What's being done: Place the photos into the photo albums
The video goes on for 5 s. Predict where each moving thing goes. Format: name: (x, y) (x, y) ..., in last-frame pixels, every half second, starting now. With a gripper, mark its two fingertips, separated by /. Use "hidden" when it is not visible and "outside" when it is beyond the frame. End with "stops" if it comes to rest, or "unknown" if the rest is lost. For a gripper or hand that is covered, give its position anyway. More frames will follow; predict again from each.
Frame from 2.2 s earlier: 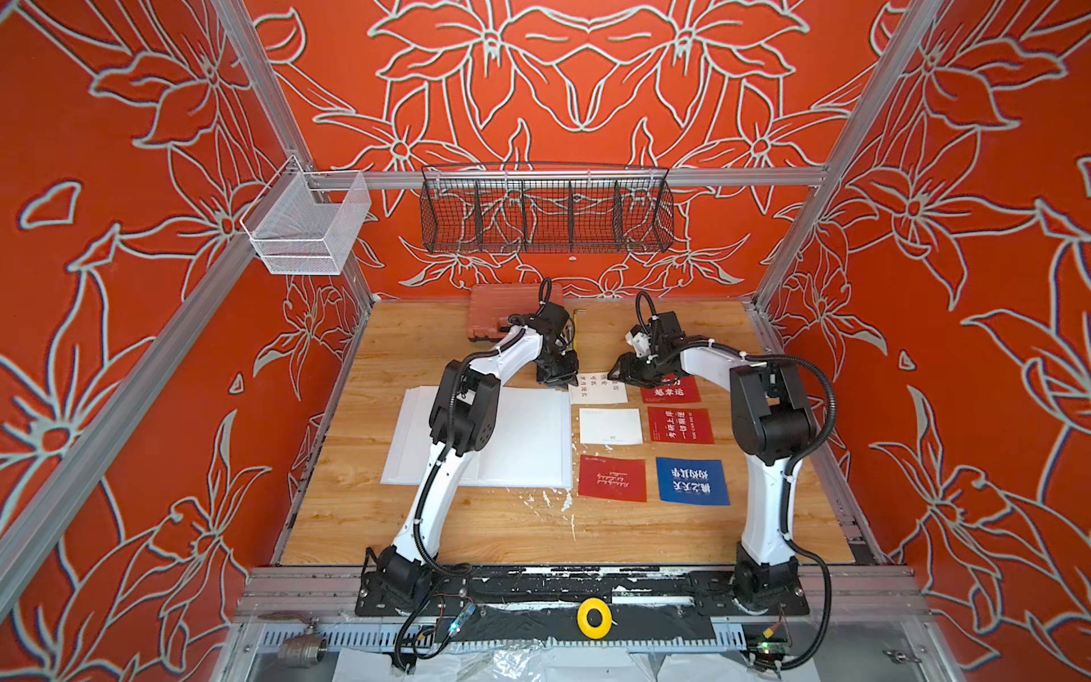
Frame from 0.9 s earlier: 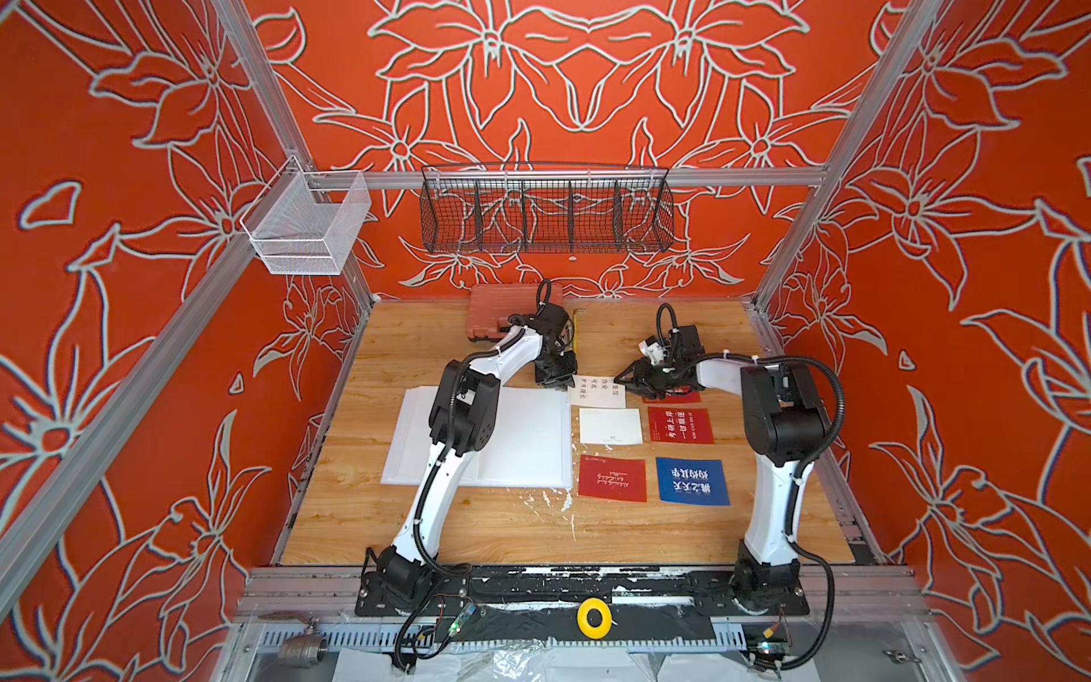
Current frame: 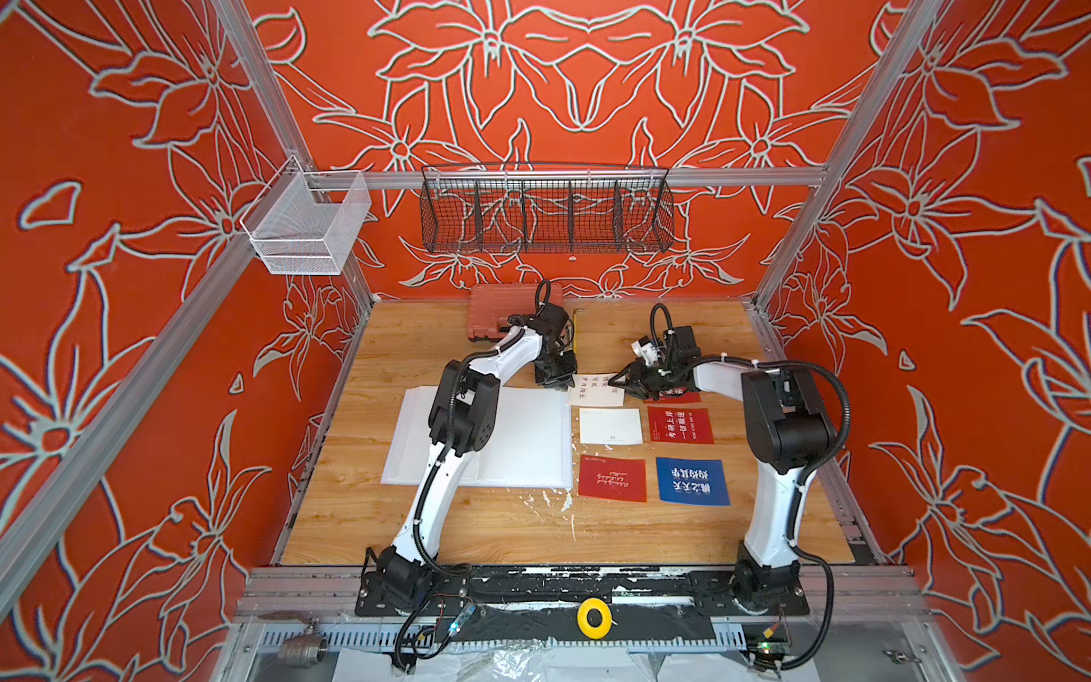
cream photo card with text: (595, 390) (595, 390) (595, 392) (582, 400) (561, 413) (540, 425) (522, 439) (506, 452) stops
left gripper: (575, 382)/(564, 389) (575, 382)/(564, 389) (575, 382)/(564, 389) (554, 387)/(543, 395) (520, 395)/(509, 404) (486, 403)/(474, 414) (454, 412)/(439, 433) (423, 421)/(404, 455) (415, 418)/(400, 453) stops
right gripper: (609, 382)/(619, 389) (610, 382)/(619, 390) (613, 388)/(618, 393) (601, 397)/(604, 400) (581, 407)/(583, 410) (560, 417)/(562, 421) (542, 429)/(544, 433) (525, 442)/(527, 445) stops

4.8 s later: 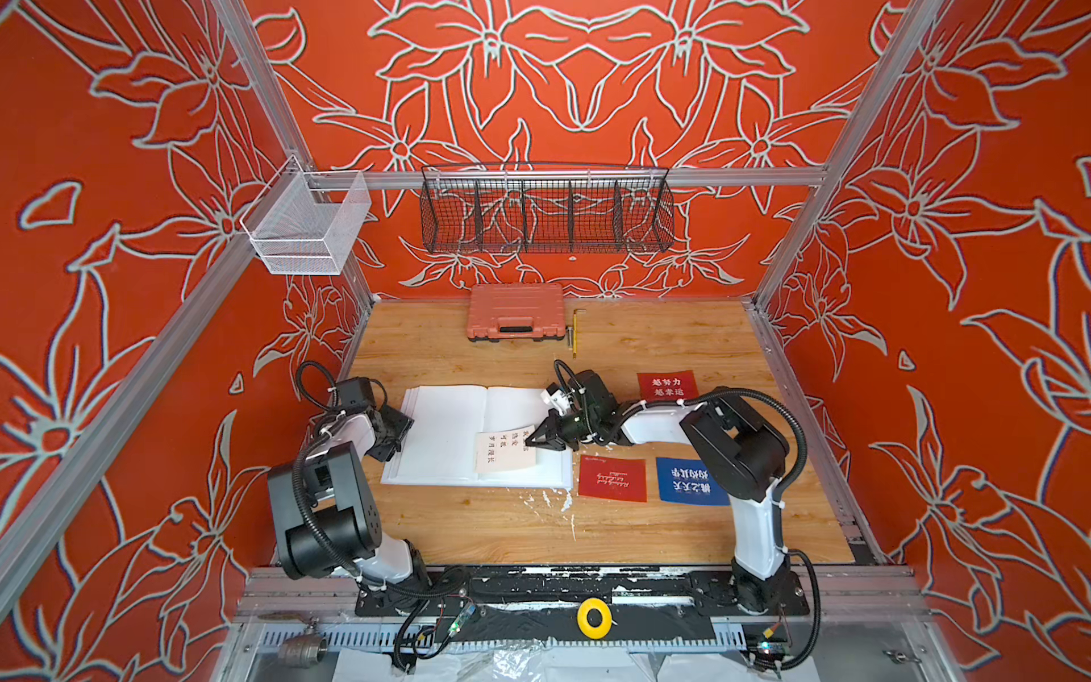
cream photo card with text: (506, 448) (503, 448) (498, 453) (493, 451) (484, 452) (471, 454) (468, 454) stops
right gripper: (523, 442)/(525, 445) (520, 439)/(522, 442) (517, 446)/(519, 449) (512, 444)/(514, 447) (503, 442)/(505, 445) (491, 447)/(493, 450) (495, 446)/(498, 451) (495, 446)/(499, 453) (489, 448)/(492, 456) (482, 450)/(485, 458) (477, 452)/(480, 460)

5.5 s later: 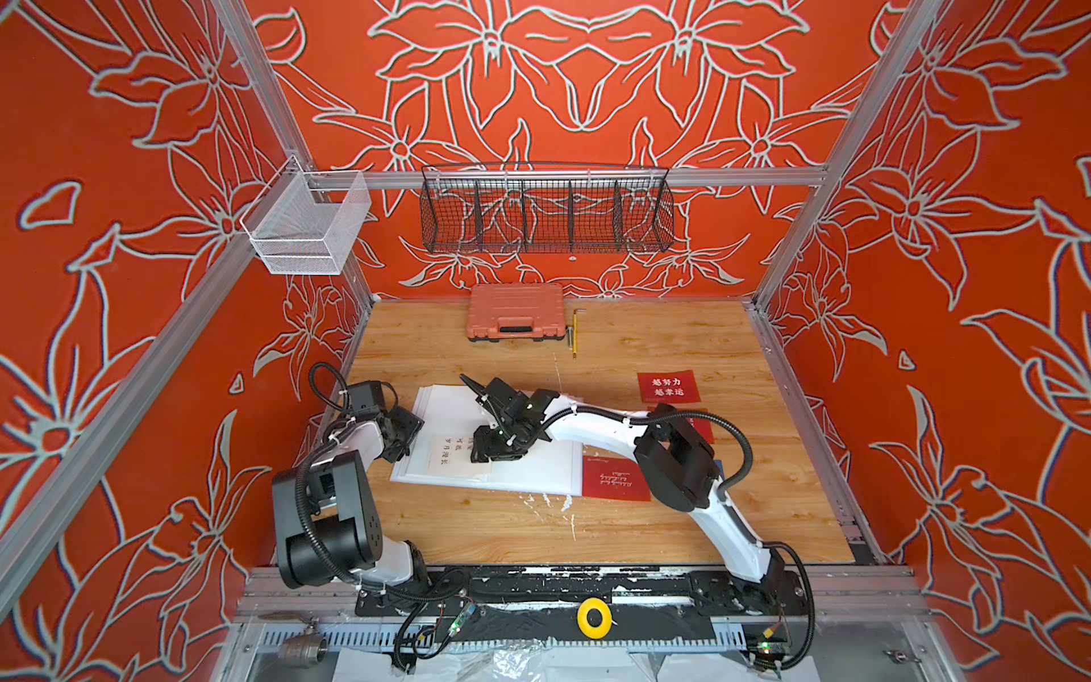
left gripper: (425, 421)/(407, 454) (425, 421)/(407, 454) (425, 421)/(407, 454) (425, 421)/(407, 454) (425, 421)/(407, 454) (425, 421)/(407, 454) (425, 421)/(407, 454) (426, 418)/(407, 456) (428, 399)/(406, 443) (496, 386)/(453, 422) (565, 423)/(538, 439)
right gripper: (472, 454)/(474, 462) (465, 455)/(469, 464) (467, 459)/(471, 467) (463, 460)/(467, 468) (467, 463)/(471, 471) (476, 457)/(479, 464) (464, 447)/(467, 455) (489, 440)/(494, 448) (542, 435)/(549, 444) (599, 446)/(607, 456) (630, 465)/(637, 476)

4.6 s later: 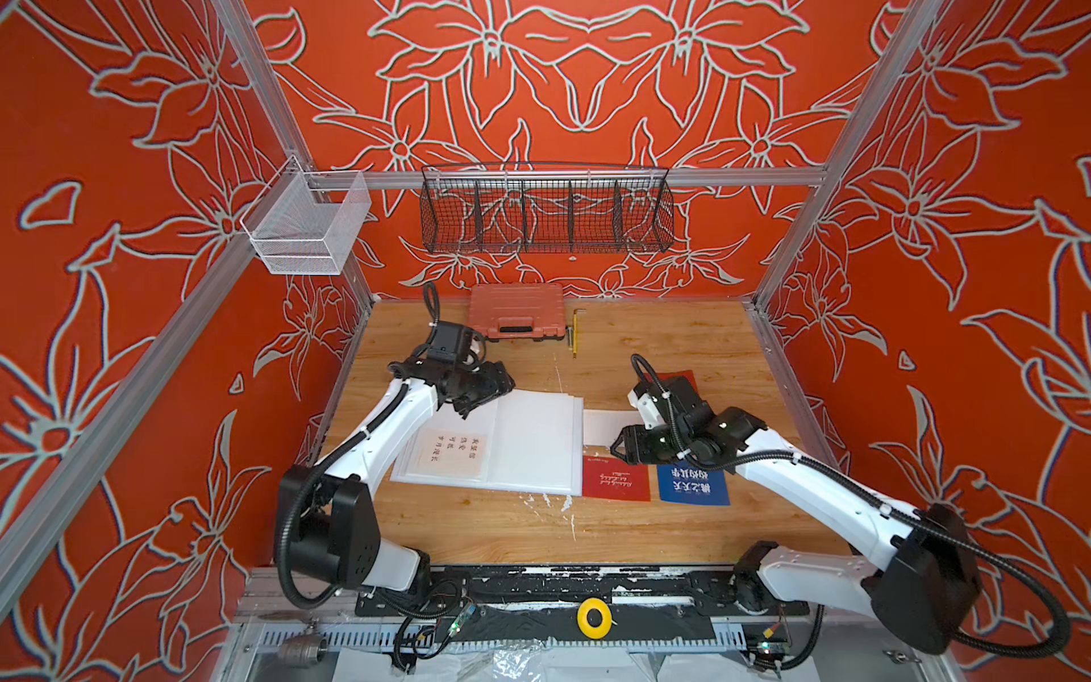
left gripper: (513, 384)/(465, 418) (578, 433)/(556, 445) (607, 464)/(589, 471) stops
right gripper: (610, 448)/(619, 459) (634, 470)/(642, 480) (635, 474)/(643, 484) (634, 477)/(646, 488) (634, 479)/(646, 489) (636, 479)/(646, 489) (636, 477)/(643, 485) (636, 475)/(641, 482) (636, 473)/(641, 478) (638, 468)/(642, 473) (643, 455)/(646, 459)

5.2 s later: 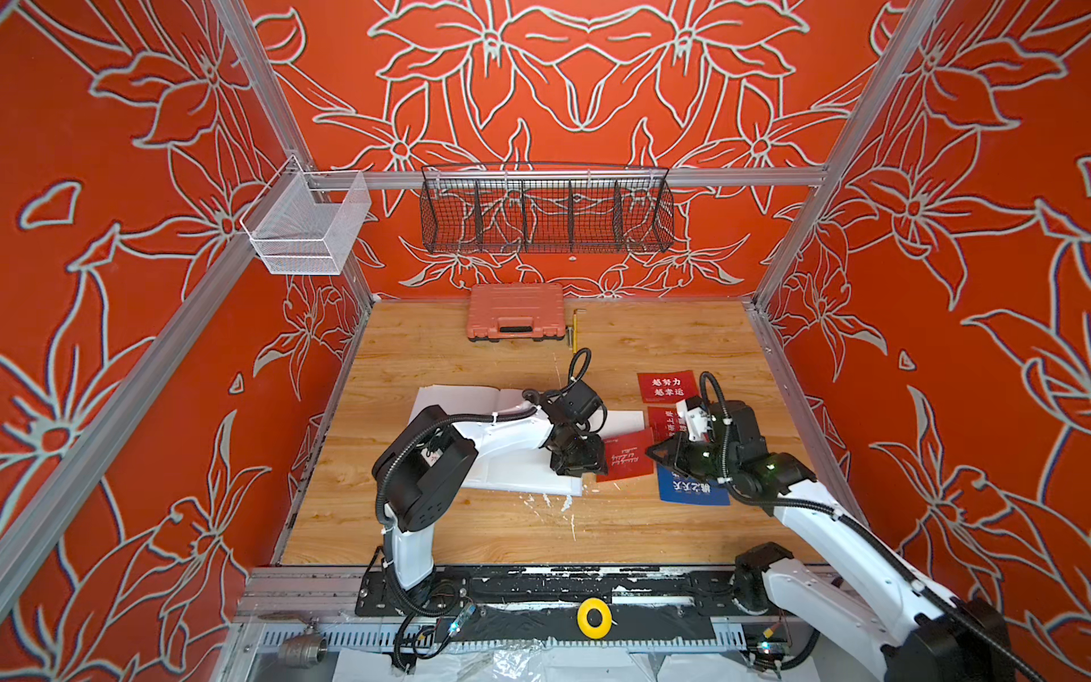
red photo card with small text: (624, 455) (597, 431) (571, 414) (544, 411) (523, 408) (522, 410) (513, 409) (502, 410) (489, 411) (477, 411) (476, 411)
left gripper: (607, 471)/(590, 474) (539, 431)/(511, 449) (486, 407)/(454, 435) (457, 404)/(430, 436) (432, 402)/(411, 436) (430, 402)/(410, 437) (431, 409)/(411, 444) stops
right gripper: (644, 450)/(648, 454) (620, 426)/(622, 429) (594, 409)/(596, 412) (566, 404)/(568, 408) (544, 401)/(545, 405) (543, 404)/(545, 407) (535, 402)/(537, 406) (525, 405)/(526, 409) (515, 409)/(516, 413) (506, 413)/(508, 418) (501, 406)/(505, 414)

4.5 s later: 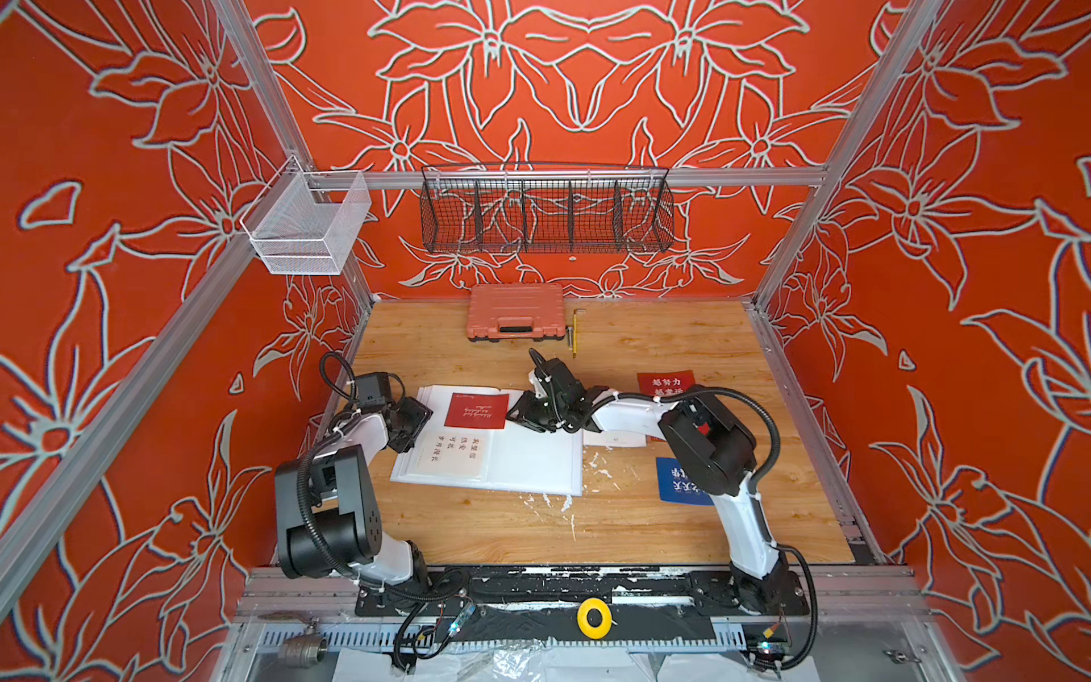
right gripper: (506, 413)/(508, 418) (501, 406)/(505, 414) (487, 413)/(490, 420) (482, 419)/(485, 426) (484, 422)/(488, 429) (484, 420)/(488, 427) (484, 418)/(488, 425) (485, 414)/(488, 421) stops

